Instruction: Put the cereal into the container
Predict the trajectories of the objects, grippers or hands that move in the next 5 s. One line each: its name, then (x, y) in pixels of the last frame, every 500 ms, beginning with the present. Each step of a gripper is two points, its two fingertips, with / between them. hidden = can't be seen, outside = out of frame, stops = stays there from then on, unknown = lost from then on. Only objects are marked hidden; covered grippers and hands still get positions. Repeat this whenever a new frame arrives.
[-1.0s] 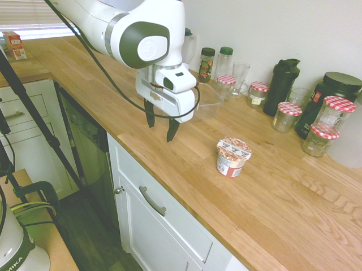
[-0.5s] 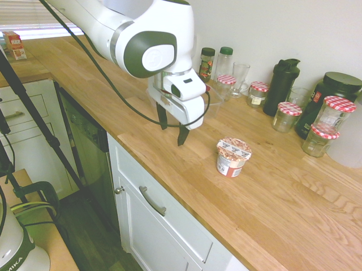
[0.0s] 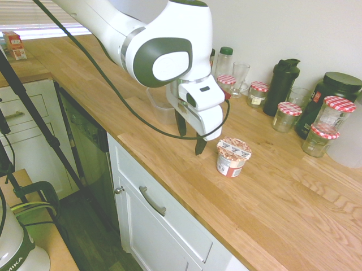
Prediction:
small cereal cup: (233, 158) (233, 158) (233, 158) (234, 157) (240, 156) (241, 153) (242, 151) (244, 142) (222, 106) (186, 75) (176, 73)
gripper: (200, 152)/(185, 135) (213, 163)/(199, 143) (225, 170)/(210, 151) (232, 169)/(217, 150) (245, 166)/(229, 149) (247, 161)/(231, 145) (244, 157)/(231, 144) (248, 145)/(235, 134) (220, 105)/(208, 98) (182, 70)/(173, 68) (179, 71)/(169, 71)

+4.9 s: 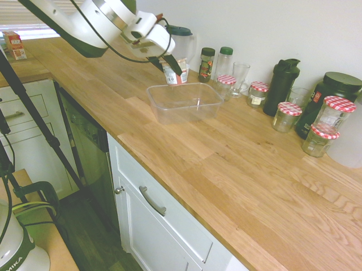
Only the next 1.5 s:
small cereal cup: (175, 71) (187, 81) (193, 90) (195, 98)
gripper: (177, 67)/(167, 67) (190, 80)/(178, 79) (197, 91)/(185, 89) (199, 97)/(187, 95)

